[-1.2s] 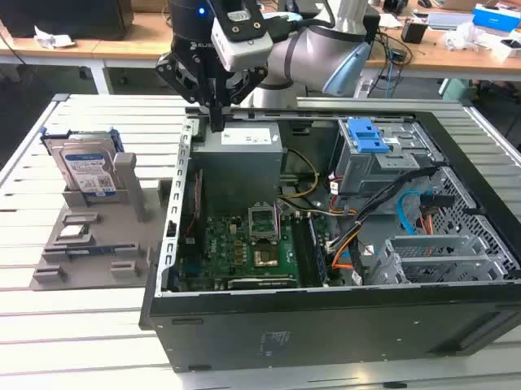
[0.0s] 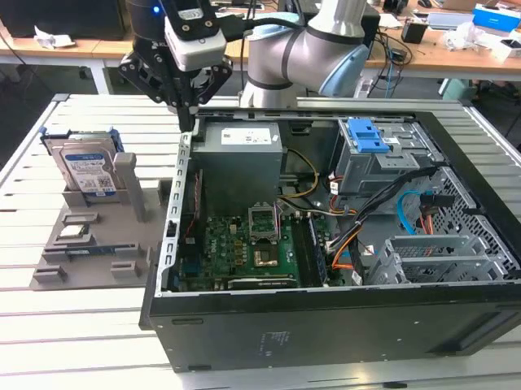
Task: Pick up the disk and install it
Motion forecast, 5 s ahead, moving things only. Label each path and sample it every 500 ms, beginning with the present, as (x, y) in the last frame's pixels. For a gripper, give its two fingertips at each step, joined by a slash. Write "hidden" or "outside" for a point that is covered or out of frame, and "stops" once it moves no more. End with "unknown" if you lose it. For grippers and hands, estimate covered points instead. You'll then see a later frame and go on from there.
black two-finger gripper: (183, 132)/(190, 131) (170, 132)/(176, 131) (156, 132)/(163, 131) (143, 132)/(149, 131) (131, 132)/(137, 131) (119, 132)/(126, 130) (110, 132)/(116, 130) (102, 132)/(108, 130) (95, 132)/(101, 130) (87, 132)/(93, 130) (78, 132)/(85, 131)

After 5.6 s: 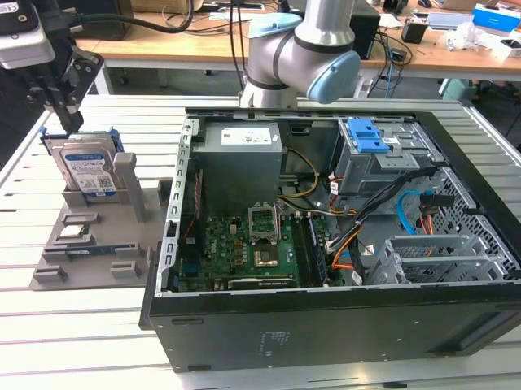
black two-finger gripper: (69, 132)/(76, 131) (62, 132)/(68, 130) (53, 132)/(60, 130) (44, 132)/(50, 130) (37, 131)/(44, 130) (31, 131)/(37, 129) (24, 131)/(31, 129) (20, 131)/(27, 129) stops

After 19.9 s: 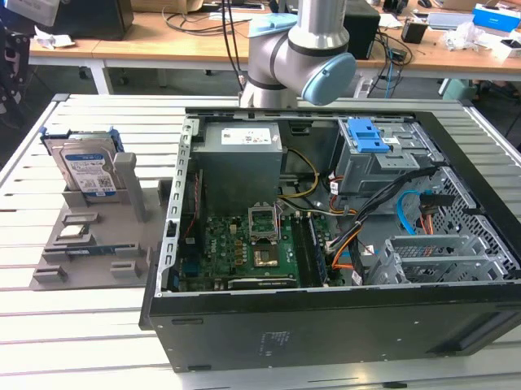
black two-finger gripper: (17, 129)/(20, 126) (17, 129)/(20, 126) (17, 129)/(20, 126) (17, 129)/(20, 126) (17, 129)/(20, 126) (17, 129)/(20, 126) (17, 129)/(20, 126) (17, 129)/(20, 126) (13, 131)/(20, 122) (5, 135)/(22, 111) (7, 132)/(28, 105)

